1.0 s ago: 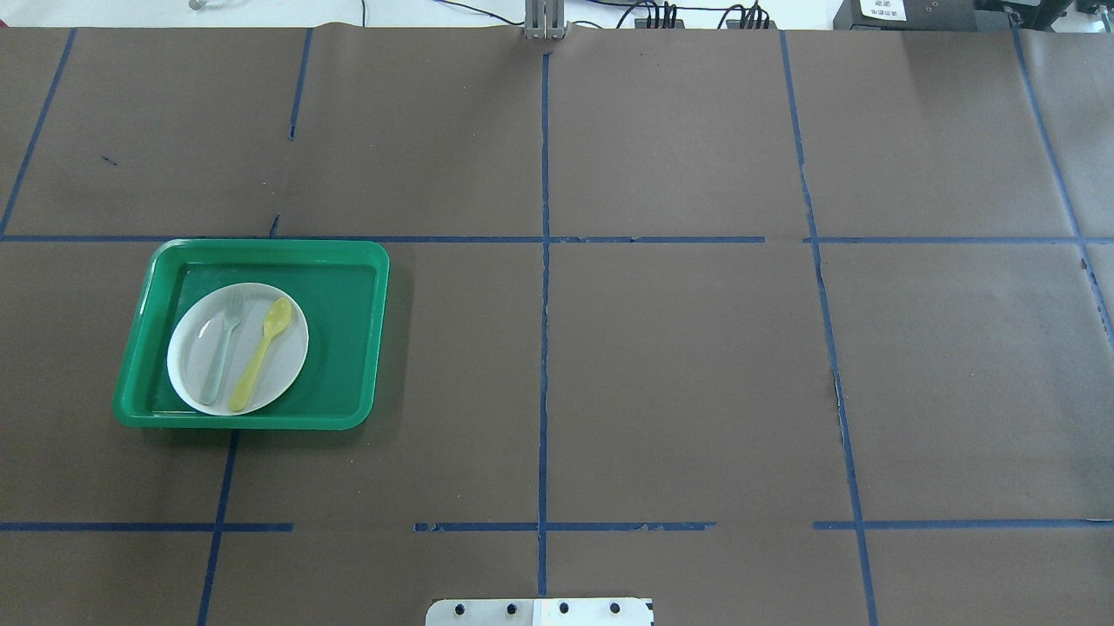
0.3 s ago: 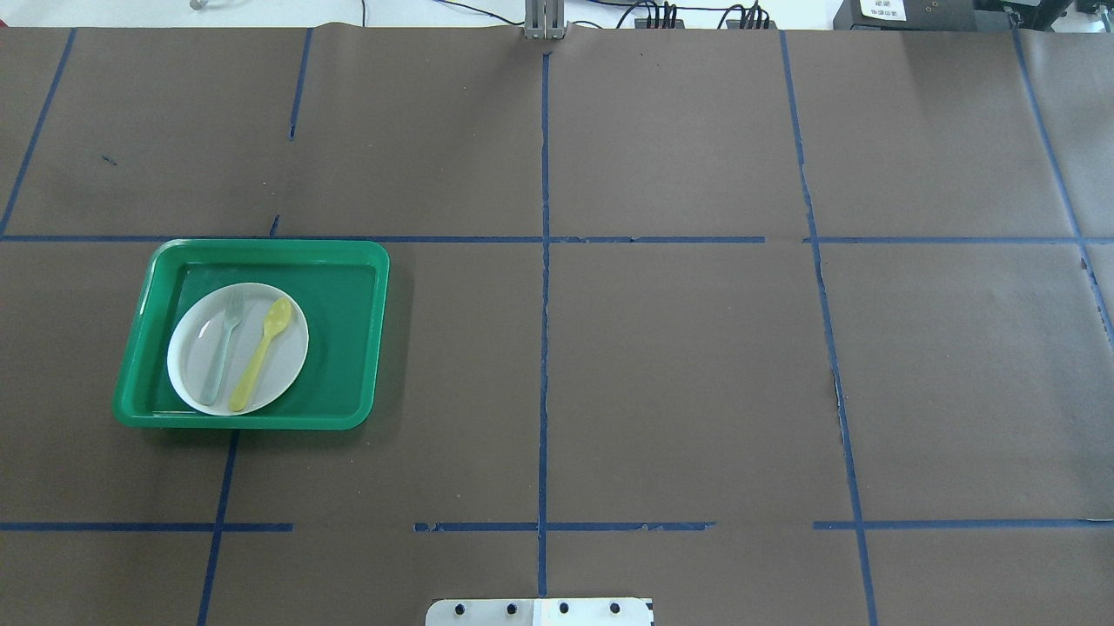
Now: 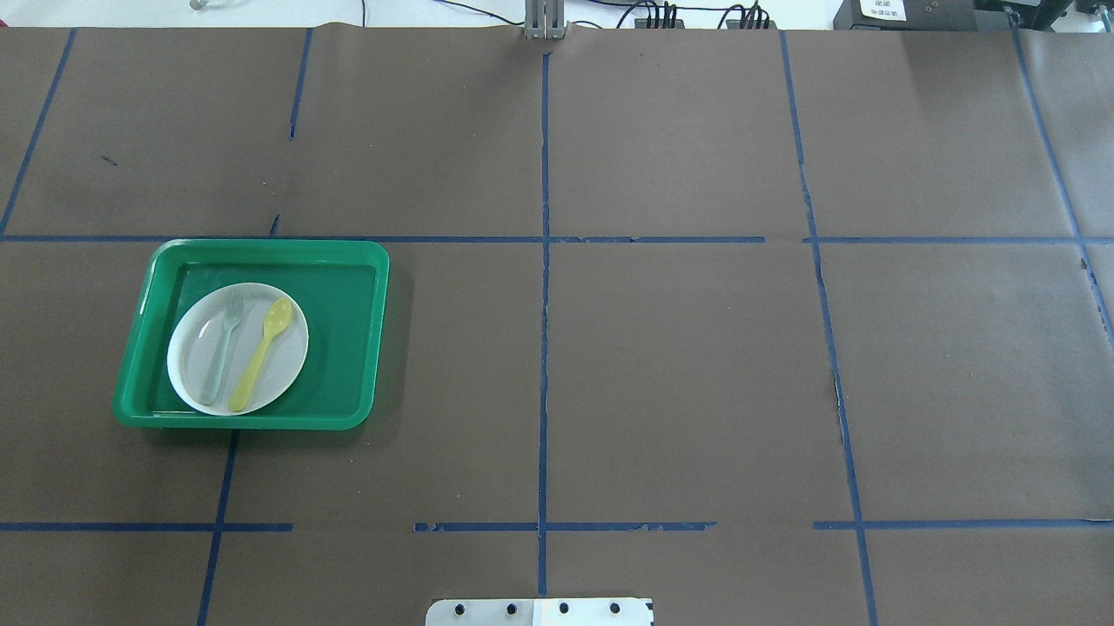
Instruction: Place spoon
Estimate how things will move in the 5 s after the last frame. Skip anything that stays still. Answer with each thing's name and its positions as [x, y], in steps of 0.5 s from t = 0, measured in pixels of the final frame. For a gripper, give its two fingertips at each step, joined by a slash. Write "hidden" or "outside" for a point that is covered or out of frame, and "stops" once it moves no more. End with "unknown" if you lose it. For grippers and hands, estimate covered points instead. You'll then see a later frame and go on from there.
yellow plastic spoon: [263, 351] [263, 351] [263, 351] [263, 351] [263, 351] [263, 351] [263, 351] [263, 351] [279, 342] [294, 333] [329, 334]
robot's left gripper: outside outside [96, 221]/[158, 236] [220, 294]/[273, 309] [243, 335]/[285, 348] [243, 344]/[281, 356] [245, 346]/[278, 357] [256, 351]/[268, 354] [269, 342]/[279, 344] [311, 328]/[321, 328] [327, 343]/[339, 342]

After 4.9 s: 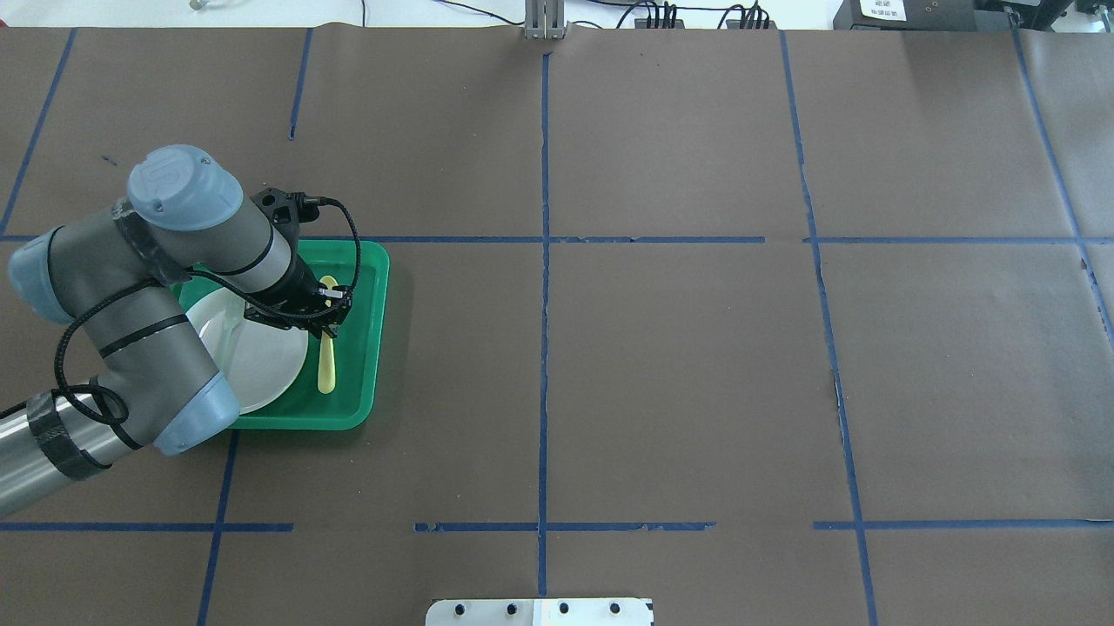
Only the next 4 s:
robot's left gripper: [326, 341]/[338, 340] [316, 331]/[354, 329] [244, 224]/[291, 213] [11, 181]/[62, 181] outside outside outside outside outside

